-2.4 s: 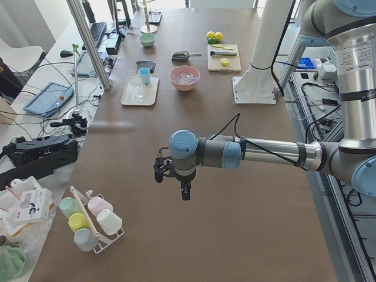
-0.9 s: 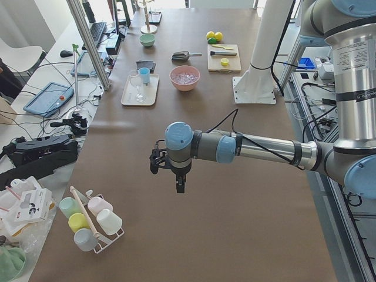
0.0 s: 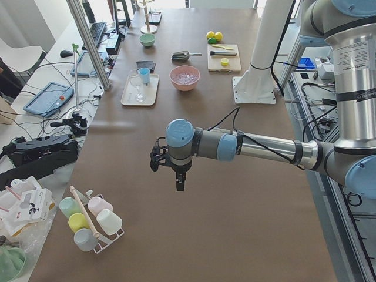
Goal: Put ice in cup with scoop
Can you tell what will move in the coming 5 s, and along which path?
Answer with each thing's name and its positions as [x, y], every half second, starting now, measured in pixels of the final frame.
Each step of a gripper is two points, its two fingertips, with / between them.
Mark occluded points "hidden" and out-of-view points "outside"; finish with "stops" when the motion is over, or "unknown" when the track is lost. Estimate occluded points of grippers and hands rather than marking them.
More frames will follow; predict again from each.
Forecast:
robot's left gripper: [181, 187]/[182, 167] [182, 188]/[183, 167] [182, 187]/[183, 167] [176, 162]/[182, 145] [170, 141]/[182, 128] [167, 135]/[181, 126] [159, 116]/[174, 108] [168, 100]/[183, 96] [173, 99]/[188, 97] [179, 98]/[193, 97] [179, 93]/[193, 94]
robot's right gripper: [186, 3]/outside [187, 5]/[188, 0] [188, 10]/[189, 6] [190, 23]/[192, 19] [194, 41]/[196, 35] [193, 50]/[195, 44] [194, 54]/[196, 47] [196, 56]/[198, 49] [197, 56]/[198, 50] [197, 56]/[198, 51] [197, 55]/[198, 53]

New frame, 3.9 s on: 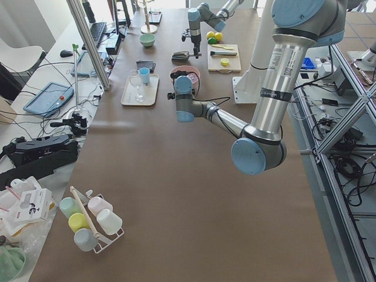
metal scoop: [184, 56] [184, 56] [184, 55] [184, 55] [181, 50] [172, 40] [173, 37] [174, 35] [176, 33] [185, 40] [195, 48]
robot's right gripper: [197, 56]/[198, 50] [197, 56]/[198, 51] [197, 55]/[198, 53] [198, 55]/[198, 53] [195, 49]/[195, 48] [186, 36]/[185, 35] [189, 33]/[188, 32] [192, 29]/[190, 28] [190, 23]/[189, 22] [194, 26]/[192, 25] [205, 33]/[203, 32]

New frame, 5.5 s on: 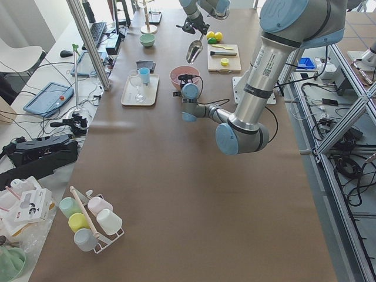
metal scoop: [195, 49] [195, 52] [195, 55] [195, 57] [194, 59] [194, 62] [194, 64] [192, 66] [191, 69] stops
robot's right gripper: [206, 32]/[203, 31] [202, 33]/[200, 32] [203, 36]/[200, 35] [204, 38]/[201, 37] [202, 39]/[200, 38] [202, 41]/[200, 40] [203, 44]/[200, 43] [202, 47]/[199, 46] [199, 51]/[197, 51] [198, 54]/[195, 53] [197, 56]/[194, 55]

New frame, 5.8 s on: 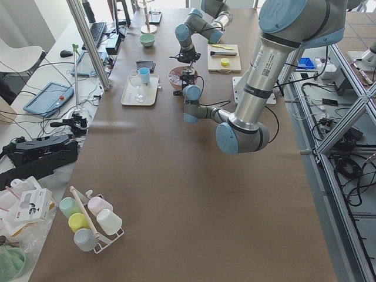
metal scoop: [189, 72] [189, 72] [189, 72] [190, 70] [191, 68] [191, 67] [190, 64] [185, 60] [179, 55] [172, 50] [172, 50]
robot's left gripper: [177, 93]/[190, 92] [177, 93]/[190, 92] [177, 93]/[190, 92] [177, 93]/[190, 92] [176, 93]/[189, 92] [175, 94]/[188, 93] [174, 95]/[187, 94] [170, 101]/[184, 99] [162, 109]/[176, 106] [150, 127]/[164, 120] [151, 159]/[162, 146]
robot's right gripper: [195, 59]/[192, 59] [195, 60]/[192, 60] [194, 61]/[191, 61] [194, 61]/[192, 61] [195, 61]/[193, 60] [197, 61]/[195, 61] [195, 58]/[192, 58] [192, 55]/[190, 55] [191, 51]/[189, 50] [188, 48]/[187, 47] [189, 48]/[188, 47]

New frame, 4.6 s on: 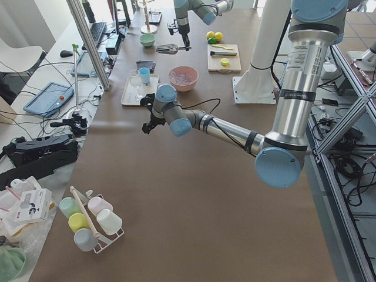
metal scoop: [171, 49] [172, 50] [173, 50] [168, 53] [162, 56] [157, 58] stops
robot's left gripper: [148, 131]/[162, 124] [153, 165]/[163, 150] [161, 180]/[167, 163] [166, 180]/[169, 162] [167, 175]/[170, 157] stops
robot's right gripper: [187, 48]/[187, 47] [189, 48]/[188, 47] [190, 49]/[189, 47] [187, 53]/[186, 51] [180, 56]/[180, 54] [171, 53]/[172, 52] stops

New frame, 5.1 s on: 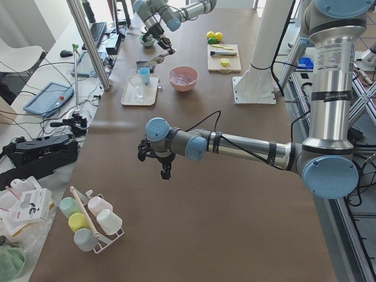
metal scoop: [157, 60] [158, 60] [159, 60] [163, 56] [174, 50] [184, 47] [187, 49] [184, 51] [182, 53] [184, 54] [184, 55]
robot's left gripper: [169, 176]/[172, 158] [169, 177]/[172, 159] [169, 177]/[172, 159] [168, 177]/[172, 159] [168, 177]/[172, 159] [169, 176]/[172, 159] [168, 176]/[171, 158] [168, 179]/[171, 161] [167, 187]/[169, 168] [166, 193]/[167, 174] [165, 198]/[167, 178]
robot's right gripper: [172, 52]/[173, 51] [173, 51]/[174, 51] [173, 51]/[175, 51] [178, 48]/[179, 48] [188, 44]/[188, 43] [201, 43]/[200, 42] [203, 46]/[203, 44] [198, 49]/[197, 47] [197, 52]/[197, 50] [198, 54]/[198, 53] [199, 55]/[199, 54]

